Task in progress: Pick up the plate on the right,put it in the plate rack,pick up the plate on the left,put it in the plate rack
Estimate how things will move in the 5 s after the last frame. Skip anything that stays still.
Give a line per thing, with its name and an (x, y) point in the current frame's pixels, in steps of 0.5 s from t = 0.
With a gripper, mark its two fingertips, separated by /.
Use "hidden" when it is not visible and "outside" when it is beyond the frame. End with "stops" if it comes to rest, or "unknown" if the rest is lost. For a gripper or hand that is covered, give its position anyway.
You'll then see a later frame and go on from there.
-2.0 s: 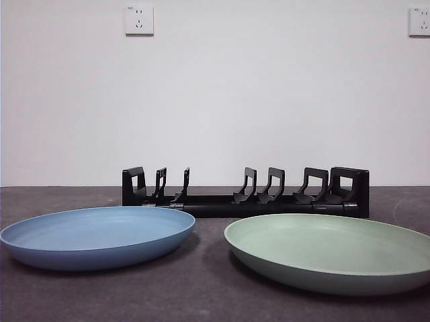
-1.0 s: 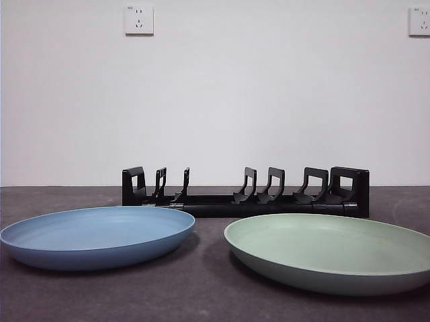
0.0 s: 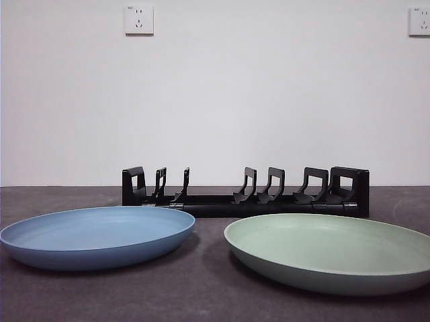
green plate: (333, 254) (333, 254) (333, 254) (333, 254) (333, 254) (332, 254) (330, 254) (330, 243) (321, 209) (304, 166) (296, 143)
left gripper: outside outside outside (48, 56)/(40, 64) (112, 61)/(88, 82) (144, 73)/(119, 91) (145, 74)/(121, 91) (145, 80)/(123, 95) (162, 81)/(145, 93) (195, 76)/(183, 84) (227, 96)/(216, 103)
right gripper: outside outside outside (415, 164)/(429, 182) (401, 216)/(429, 233) (407, 233)/(429, 248) (409, 242)/(427, 252) (407, 236)/(419, 242) (397, 200)/(405, 205) (378, 156)/(385, 160) (368, 132)/(375, 137)

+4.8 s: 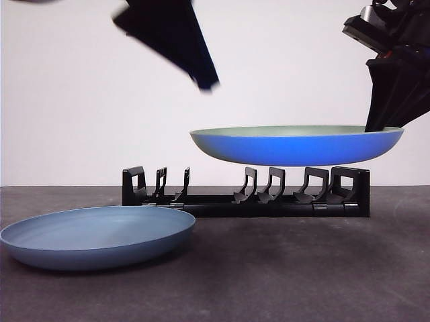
green plate: (296, 146) (295, 139) (295, 139) (285, 140) (253, 90) (198, 75) (175, 108) (178, 142) (179, 152) stops
left gripper: (215, 83)/(205, 89) (241, 112)/(230, 119) (253, 139)/(245, 148) (272, 141)/(265, 150) (264, 61)/(258, 69) (208, 36)/(204, 41) (182, 71)/(178, 75) (184, 101)/(171, 108) (167, 46)/(144, 61) outside outside
right gripper: (369, 135)/(376, 140) (367, 130)/(374, 134) (367, 129)/(375, 134) (356, 97)/(378, 109) (380, 31)/(412, 41) (394, 7)/(428, 15) (395, 7)/(428, 15) (375, 6)/(405, 21) (286, 76)/(313, 96) (206, 179)/(234, 197) (176, 228)/(198, 241)

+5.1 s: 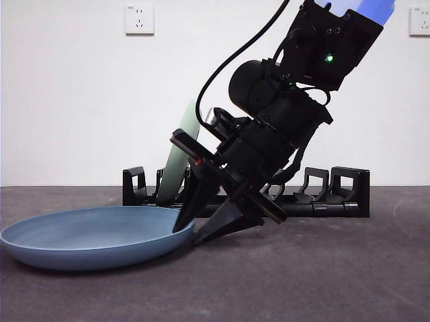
blue plate: (97, 238) (186, 178) (252, 124) (273, 103) (288, 106) (276, 80) (274, 92) (272, 133) (273, 152) stops
left gripper: outside outside (201, 67)/(190, 77) (256, 131)/(246, 141) (298, 100)/(289, 111) (294, 41)/(288, 48) (292, 46)/(286, 51) (290, 89)/(284, 93) (290, 115)/(278, 120) (300, 51)/(279, 60) outside
right gripper: (175, 231)/(195, 243) (263, 170)/(276, 177) (330, 116)/(338, 120) (355, 88)/(363, 94) (366, 82)/(382, 92) outside outside outside (404, 4)/(429, 8) (390, 10)/(420, 18) outside

